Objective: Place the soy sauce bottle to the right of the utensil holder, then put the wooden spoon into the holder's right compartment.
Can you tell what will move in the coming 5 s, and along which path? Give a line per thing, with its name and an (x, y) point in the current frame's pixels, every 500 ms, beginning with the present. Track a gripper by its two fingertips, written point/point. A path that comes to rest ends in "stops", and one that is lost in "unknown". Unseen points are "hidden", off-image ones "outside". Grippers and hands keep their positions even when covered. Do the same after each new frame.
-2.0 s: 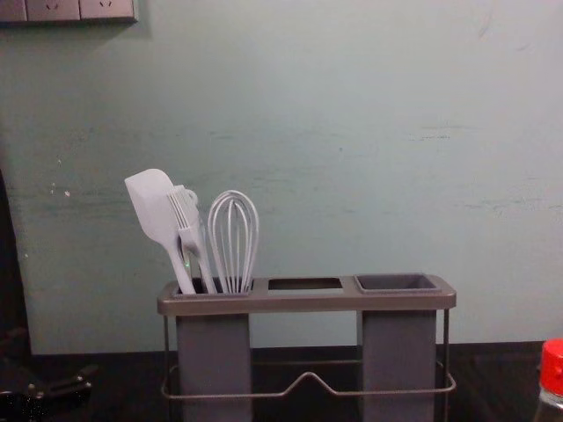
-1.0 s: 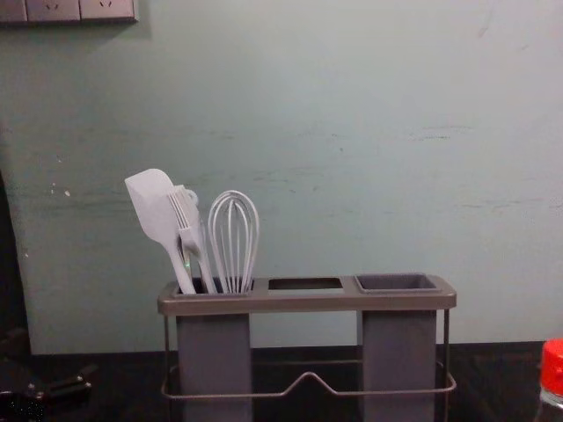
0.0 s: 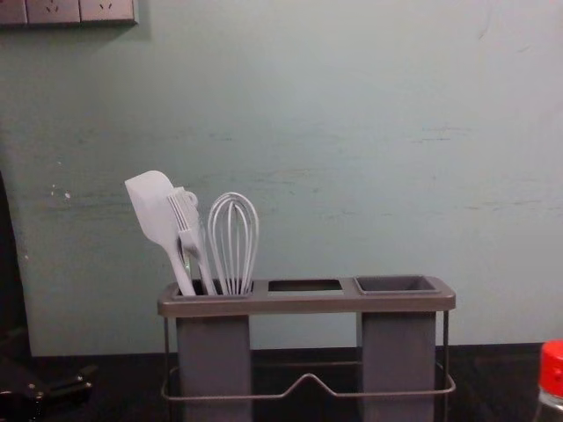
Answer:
soy sauce bottle with red cap: (555, 404) (555, 404) (555, 404) (555, 404) (555, 404) (556, 400) (557, 393) (559, 386) hidden hidden (561, 374)
right gripper: outside outside (534, 317)/(561, 287) (505, 370)/(561, 335) (501, 382)/(557, 348) (511, 365)/(554, 338) (527, 334)/(559, 313) (546, 301)/(561, 288) outside outside (550, 284)/(561, 275)

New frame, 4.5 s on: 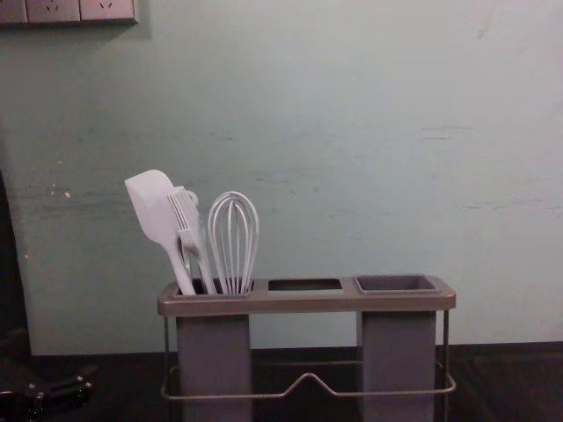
soy sauce bottle with red cap: hidden (561, 374) (523, 354) (497, 348) (497, 350) (495, 351) (492, 352) (489, 354) stops
right gripper: outside (550, 284)/(561, 275) (492, 284)/(530, 276) (467, 277)/(505, 270) (468, 279)/(506, 272) (467, 280)/(504, 273) (453, 282)/(495, 268) (432, 285)/(480, 258) (411, 288)/(466, 249) (387, 420)/(437, 416) (387, 420)/(438, 407)

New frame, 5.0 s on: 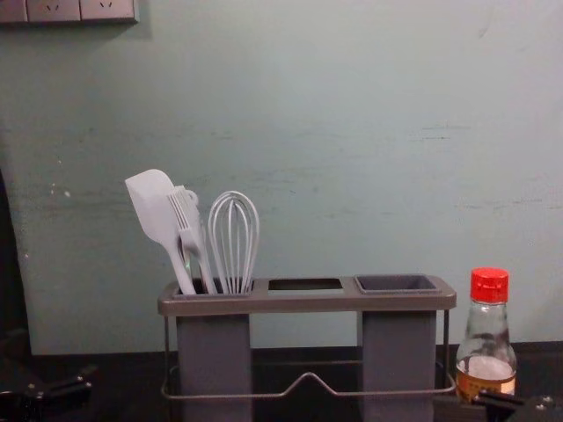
right gripper: (387, 420)/(438, 407) outside outside outside outside outside outside outside outside outside (403, 420)/(473, 376)

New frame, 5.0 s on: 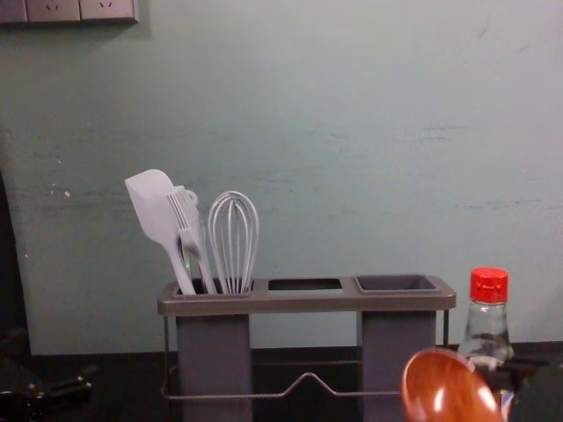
wooden spoon: (454, 410) (510, 316) (532, 274) (534, 267) (529, 242) (476, 209) (425, 159) (399, 155) (379, 164) (373, 195) (378, 232)
right gripper: (403, 420)/(473, 376) (448, 302)/(521, 244) (467, 258)/(546, 198) (469, 252)/(549, 193) (463, 210)/(539, 155) (405, 160)/(475, 105) (360, 117)/(421, 58) (338, 115)/(396, 55) (320, 123)/(376, 64) (318, 156)/(372, 99) (324, 198)/(377, 142)

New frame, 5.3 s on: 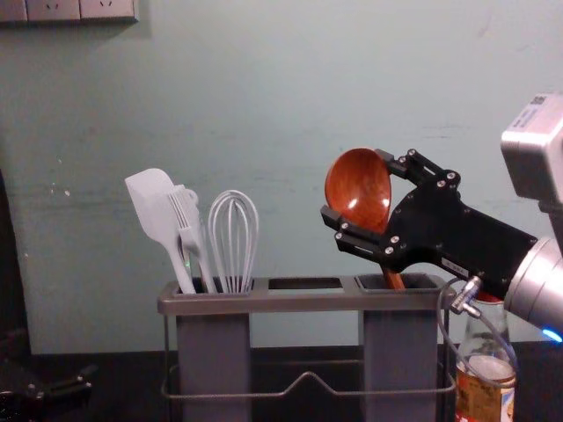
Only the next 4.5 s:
wooden spoon: (379, 246) (381, 247) (373, 265) (365, 283) stops
right gripper: (326, 215)/(379, 157) (327, 215)/(381, 157) (340, 192)/(398, 131) (377, 158)/(442, 98) (486, 119)/(552, 72) (534, 165)/(561, 120) (550, 256)/(561, 212) (559, 317)/(561, 274) (557, 331)/(561, 288) (558, 329)/(561, 287)

